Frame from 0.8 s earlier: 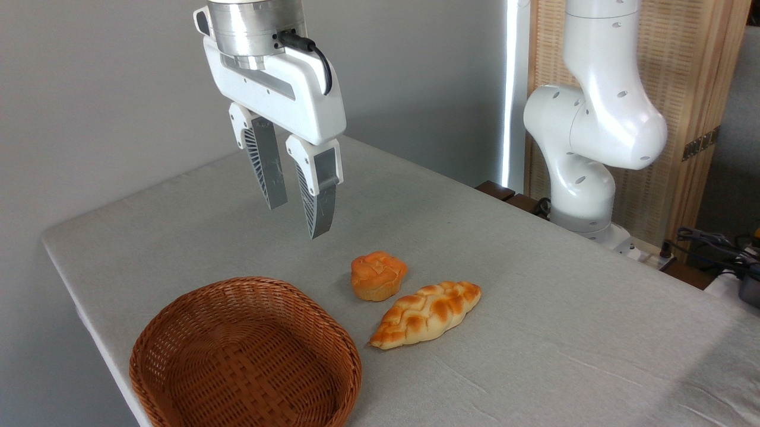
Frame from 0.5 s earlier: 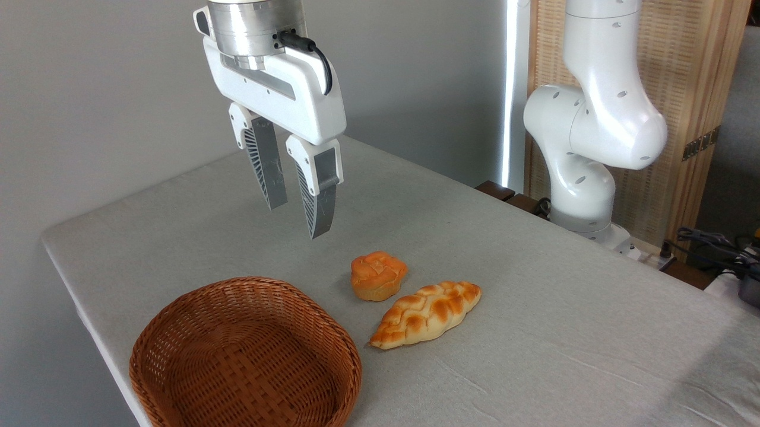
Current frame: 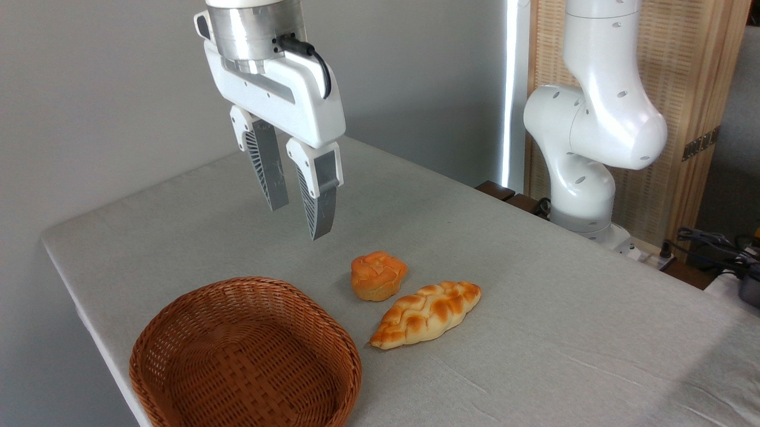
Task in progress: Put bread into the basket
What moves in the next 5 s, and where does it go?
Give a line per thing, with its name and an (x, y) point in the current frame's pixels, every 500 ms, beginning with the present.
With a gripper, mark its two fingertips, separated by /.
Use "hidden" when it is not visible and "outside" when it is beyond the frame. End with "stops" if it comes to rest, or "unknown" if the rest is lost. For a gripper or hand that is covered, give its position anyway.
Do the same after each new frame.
round orange bread bun: (379, 276) (379, 276) (378, 276) (379, 276) (379, 265) (297, 246) (251, 279) (227, 325) (234, 361) stops
white gripper with gray fingers: (280, 208)/(321, 237) (321, 236)/(354, 263) (356, 263)/(383, 288) (362, 273)/(383, 290) (362, 261)/(380, 275) (282, 239)/(298, 255) (240, 272)/(249, 289) (217, 308)/(221, 329) (209, 295)/(224, 327) (242, 225)/(280, 257) (279, 195)/(319, 223)

